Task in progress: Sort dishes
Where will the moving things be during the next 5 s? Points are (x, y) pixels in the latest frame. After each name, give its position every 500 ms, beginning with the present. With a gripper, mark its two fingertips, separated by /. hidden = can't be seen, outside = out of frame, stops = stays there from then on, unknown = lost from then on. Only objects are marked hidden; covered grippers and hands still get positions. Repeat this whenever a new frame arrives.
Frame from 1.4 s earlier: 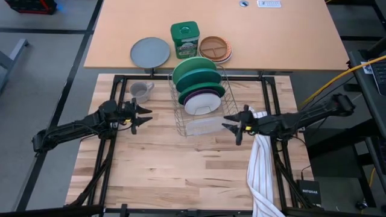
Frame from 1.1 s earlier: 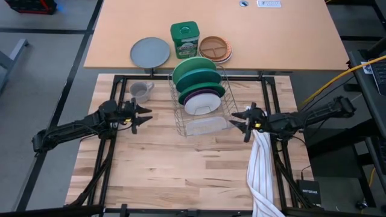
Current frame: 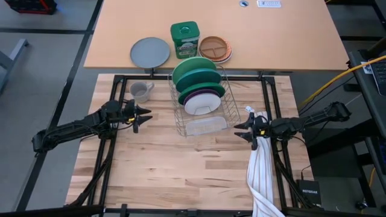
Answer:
robot's right gripper: (234, 133)/(234, 127) (234, 135)/(234, 129) (234, 134)/(234, 129) (235, 124)/(236, 118) (239, 120)/(239, 115) stops

